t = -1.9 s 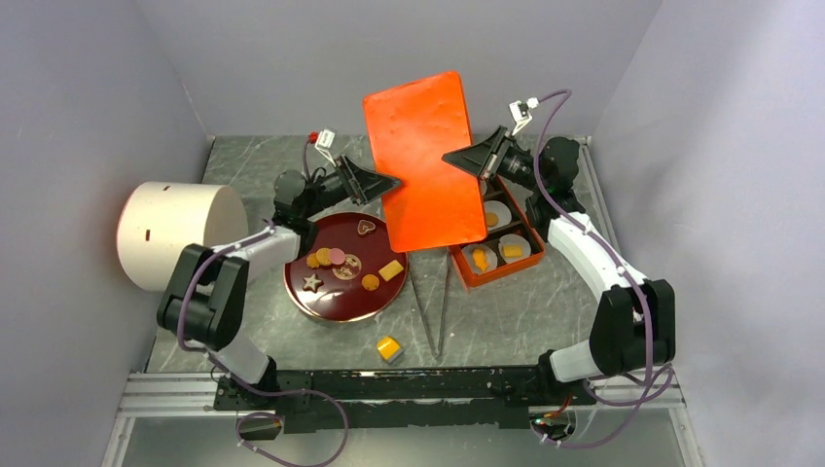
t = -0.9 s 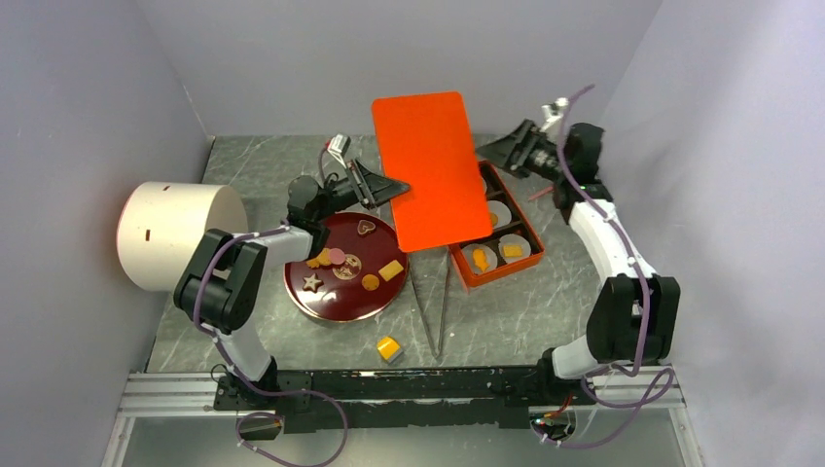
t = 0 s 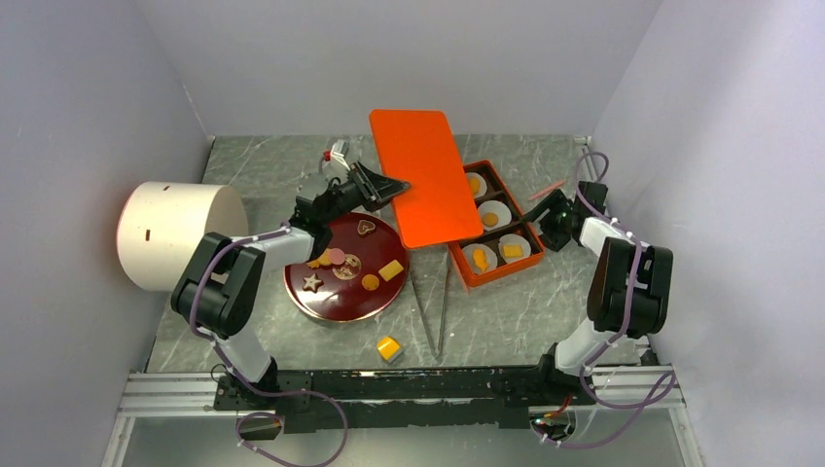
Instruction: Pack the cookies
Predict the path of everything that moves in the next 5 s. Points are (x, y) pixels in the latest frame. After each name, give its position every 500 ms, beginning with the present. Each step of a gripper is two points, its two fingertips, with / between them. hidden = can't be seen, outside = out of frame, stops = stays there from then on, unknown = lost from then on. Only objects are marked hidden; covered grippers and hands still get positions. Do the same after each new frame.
orange box lid: (425, 177) (434, 184) (429, 193) (443, 200) (459, 208) (465, 207) (465, 217) (464, 225) stops
orange cookie box with paper cups: (489, 224) (473, 230) (459, 228) stops
dark red round plate of cookies: (346, 267) (346, 267) (319, 268) (312, 268) stops
metal tongs: (432, 303) (428, 303) (400, 303) stops
thin orange stick: hidden (436, 272) (415, 271) stops
robot's left gripper: (408, 186)/(409, 184) (417, 193)/(418, 191) (414, 202)/(416, 200) (422, 206)/(424, 204) (440, 214)/(442, 211) (447, 215)/(448, 213) (444, 223)/(446, 221) (431, 232)/(437, 226) (423, 224)/(437, 213) (406, 228)/(425, 219) (416, 229)/(430, 222)
robot's right gripper: (522, 219)/(537, 237) (506, 238)/(519, 256) (492, 238)/(506, 256) (515, 215)/(533, 232) (513, 210)/(531, 227) (506, 216)/(523, 233) (496, 225)/(511, 242) (491, 226)/(505, 242) (489, 210)/(504, 225) (485, 211)/(501, 225) (479, 208)/(497, 220)

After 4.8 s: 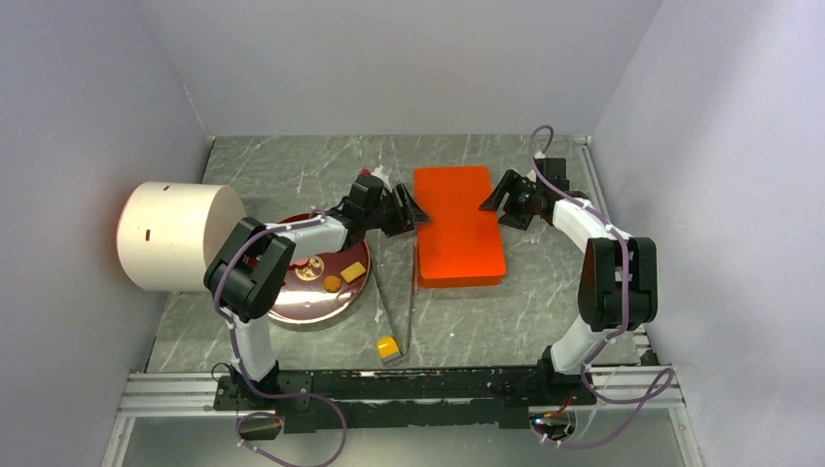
robot's left gripper: (414, 227)/(429, 219) (416, 230)/(430, 224) (416, 224)/(429, 220) (415, 207)/(429, 203) (413, 193)/(428, 188) (408, 189)/(425, 183) (392, 180)/(410, 174) (392, 153)/(412, 149) (404, 155)/(422, 154) (417, 168)/(429, 168) (418, 187)/(427, 186)
robot's right gripper: (480, 207)/(498, 220) (480, 210)/(498, 221) (480, 201)/(499, 212) (475, 190)/(493, 201) (472, 179)/(487, 191) (470, 175)/(484, 186) (474, 170)/(493, 184) (484, 190)/(508, 203) (481, 234)/(506, 247) (480, 260)/(504, 274) (487, 265)/(510, 282)

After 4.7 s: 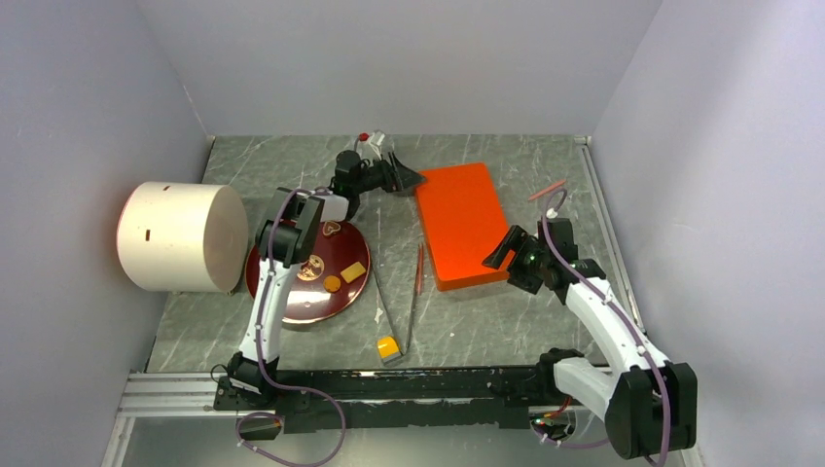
thin orange stick: (420, 268) (420, 268) (421, 269) (422, 269) (423, 270) (426, 271) (427, 272) (427, 272) (427, 272) (434, 288) (434, 289)
robot's left gripper: (416, 179)/(426, 179) (418, 192)/(427, 191) (406, 200)/(414, 199) (396, 205)/(410, 204) (394, 205)/(405, 205) (387, 210)/(396, 210) (382, 229)/(400, 227) (385, 175)/(409, 175) (399, 196)/(418, 195) (393, 223)/(408, 220) (398, 177)/(416, 175)
robot's right gripper: (485, 262)/(509, 278) (490, 267)/(515, 284) (492, 256)/(519, 268) (492, 246)/(520, 255) (491, 241)/(519, 250) (488, 237)/(516, 246) (496, 218)/(524, 229) (509, 202)/(537, 214) (502, 213)/(528, 226) (499, 223)/(524, 236) (500, 222)/(526, 235)

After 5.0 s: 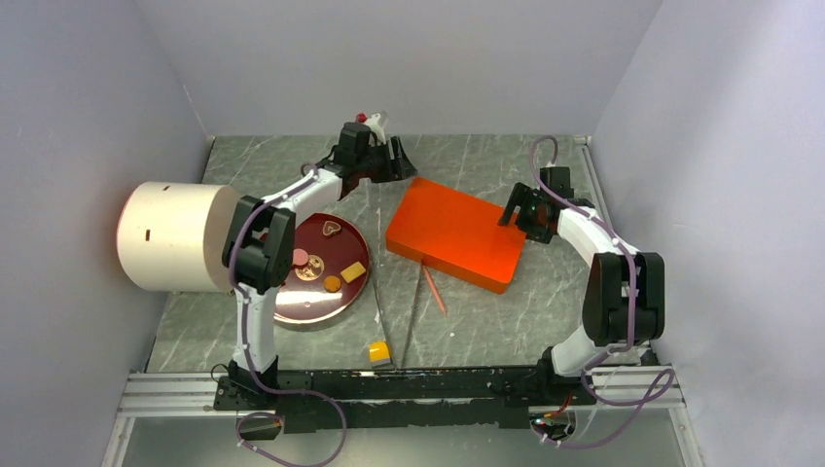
robot's left gripper: (399, 175)/(417, 173) (405, 183)/(417, 181) (408, 183)/(418, 182) (408, 179)/(418, 179) (402, 179)/(414, 179) (416, 172)/(416, 172) (423, 168)/(424, 168) (417, 184)/(418, 184) (415, 181)/(418, 182) (394, 164)/(414, 169) (349, 190)/(377, 196)
robot's right gripper: (500, 222)/(526, 235) (502, 224)/(528, 237) (500, 228)/(527, 240) (496, 228)/(525, 237) (499, 209)/(528, 218) (502, 217)/(532, 227) (502, 217)/(532, 226) (502, 218)/(533, 226) (502, 218)/(531, 227) (491, 251)/(511, 256) (498, 269)/(505, 270)

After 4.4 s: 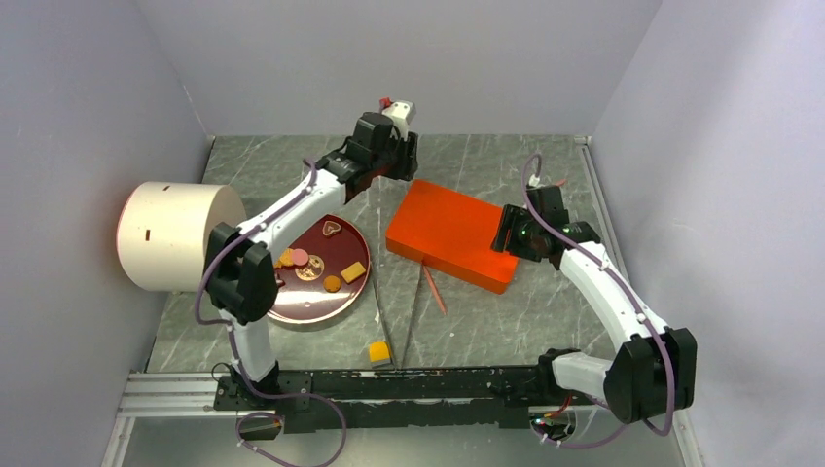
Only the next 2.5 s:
robot's left gripper: (400, 162)/(417, 167) (353, 190)/(380, 196) (319, 193)/(354, 197) (264, 209)/(308, 207) (204, 245)/(250, 235) (209, 257)/(254, 248)
robot's right gripper: (493, 246)/(514, 252) (497, 266)/(506, 269) (496, 272)/(501, 274) (500, 242)/(526, 248) (518, 235)/(556, 244) (549, 239)/(588, 253)

